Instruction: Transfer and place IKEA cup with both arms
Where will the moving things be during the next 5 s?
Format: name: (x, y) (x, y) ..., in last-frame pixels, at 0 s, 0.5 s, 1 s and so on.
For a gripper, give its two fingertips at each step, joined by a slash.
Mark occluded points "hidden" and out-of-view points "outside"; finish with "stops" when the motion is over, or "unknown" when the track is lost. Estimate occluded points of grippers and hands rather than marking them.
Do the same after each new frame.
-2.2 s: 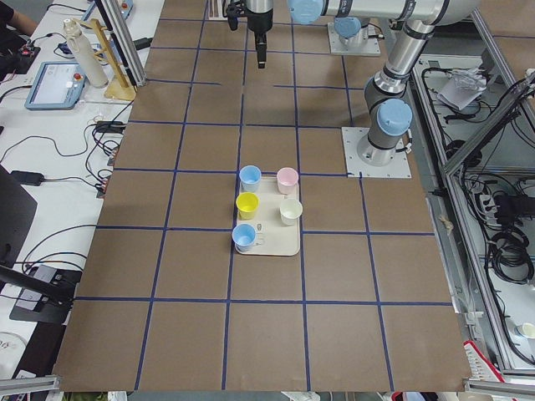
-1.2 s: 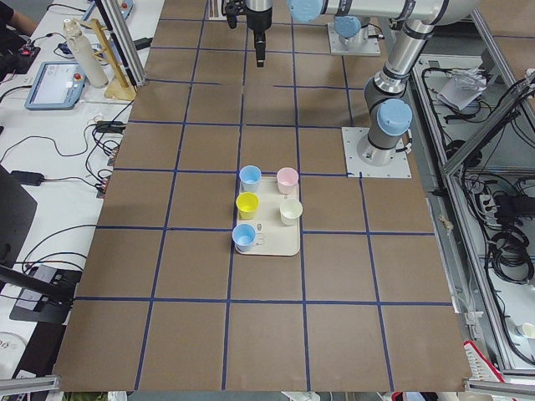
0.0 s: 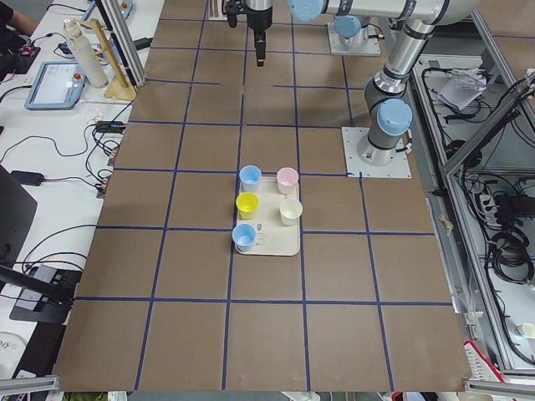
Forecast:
robot's left gripper: (260, 66)/(259, 49) (260, 66)/(259, 48) (260, 65)/(259, 48) (261, 65)/(259, 48) (262, 65)/(261, 47) (266, 67)/(265, 46) (267, 60)/(263, 34) (264, 42)/(259, 14) (261, 33)/(254, 8) (258, 24)/outside (261, 18)/outside
robot's right gripper: outside outside outside outside outside (250, 2)/(254, 2) outside outside stops

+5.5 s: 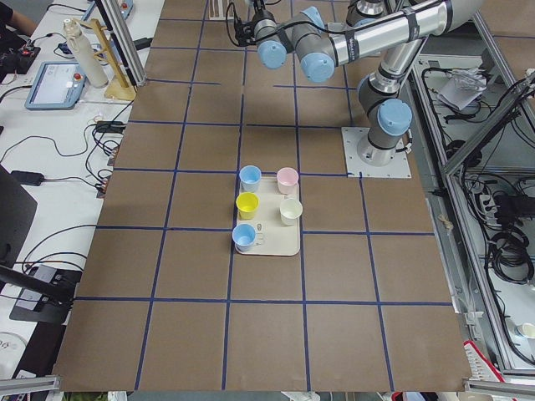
grey cup: (252, 1) (252, 1) (254, 1) (258, 2) hidden hidden (288, 146) (290, 170) hidden hidden hidden
robot's left gripper: (260, 14)/outside (259, 4)/(258, 0) (260, 2)/(260, 1) (261, 2)/(261, 1) (269, 27)/(269, 26) (276, 80)/(276, 79) (286, 131)/(286, 130) (295, 173)/(295, 172) (293, 215)/(294, 214) (289, 243)/(289, 242) (280, 246)/(280, 245)
robot's right gripper: outside outside/(263, 0) outside/(263, 1) outside outside outside/(257, 1) outside outside outside stops

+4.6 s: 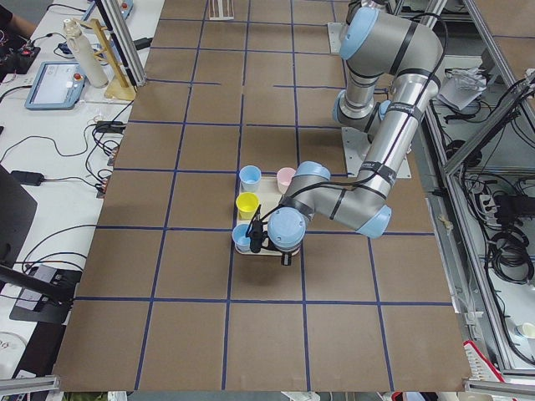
robot's left gripper: (288, 245)/(288, 244) (279, 246)/(279, 245) (279, 247)/(279, 246) (281, 247)/(281, 246) (282, 247)/(282, 246) (283, 246)/(283, 245) (285, 248)/(285, 247) (286, 249)/(286, 248) (286, 250)/(286, 246) (286, 253)/(287, 240) (272, 238)/(274, 218)

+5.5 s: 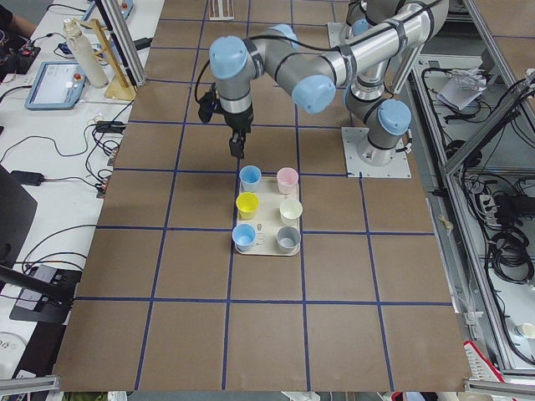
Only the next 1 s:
robot's left gripper: (242, 156)/(248, 132) (251, 83)/(250, 65) (262, 57)/(262, 41)

